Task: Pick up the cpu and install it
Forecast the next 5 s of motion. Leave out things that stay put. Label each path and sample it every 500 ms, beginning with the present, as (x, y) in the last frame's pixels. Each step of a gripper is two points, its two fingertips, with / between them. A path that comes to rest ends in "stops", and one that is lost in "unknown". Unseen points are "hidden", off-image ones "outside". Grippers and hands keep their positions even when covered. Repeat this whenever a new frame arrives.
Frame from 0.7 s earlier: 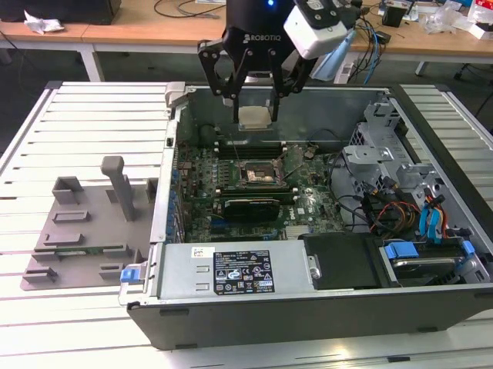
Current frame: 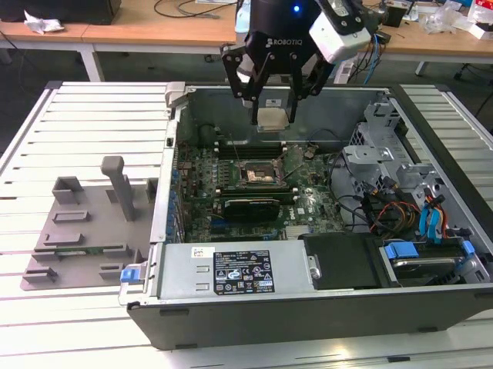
square silver CPU: (273, 120) (275, 122) (276, 126) (276, 130) (277, 135) (279, 139) stops
gripper: (284, 133)/(254, 135) (285, 136)/(257, 138) (286, 136)/(259, 137) (286, 140)/(260, 141) (287, 144)/(261, 145) (288, 147)/(263, 149) (288, 145)/(263, 147) (288, 145)/(263, 146) (286, 146)/(262, 147) stops

